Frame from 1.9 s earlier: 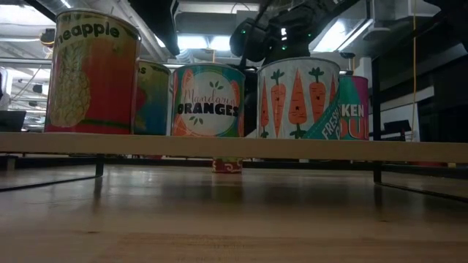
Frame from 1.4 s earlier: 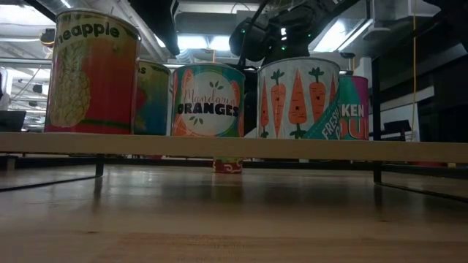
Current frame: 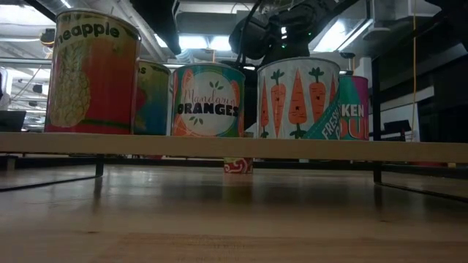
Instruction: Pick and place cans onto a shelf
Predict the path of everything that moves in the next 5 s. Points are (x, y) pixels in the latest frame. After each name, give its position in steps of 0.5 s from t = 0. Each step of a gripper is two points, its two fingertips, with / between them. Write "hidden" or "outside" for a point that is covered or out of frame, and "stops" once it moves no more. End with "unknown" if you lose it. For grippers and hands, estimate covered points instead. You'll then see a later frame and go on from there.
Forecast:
spaghetti sauce can: (238, 153) (250, 136) (257, 54) hidden hidden hidden (400, 79) (401, 79) (393, 87) stops
robot's left gripper: (180, 55)/(179, 55) (170, 11)/(169, 9) outside outside (110, 9)/(105, 5) (100, 10)/(93, 6) (102, 23)/(95, 19) (102, 23)/(95, 19) (102, 23)/(95, 19) (101, 22)/(94, 18) (99, 13)/(91, 8)
robot's right gripper: (232, 139)/(232, 139) (246, 120)/(246, 120) (253, 37)/(253, 37) outside outside outside (380, 38)/(378, 40) (384, 40)/(377, 45) (388, 38)/(374, 48) (404, 23)/(387, 37) outside

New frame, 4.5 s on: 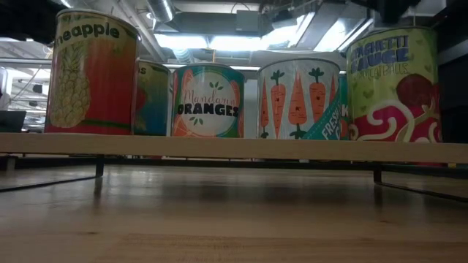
robot's left gripper: (101, 22)/(94, 18) (99, 13)/(91, 8) (109, 26)/(103, 23) (124, 61)/(121, 60) (123, 64)/(119, 62) stops
robot's right gripper: (404, 23)/(387, 37) outside outside outside outside outside (422, 22)/(409, 28) (381, 51)/(376, 54) (366, 68)/(363, 70) (373, 69)/(367, 72) (373, 69)/(367, 72)

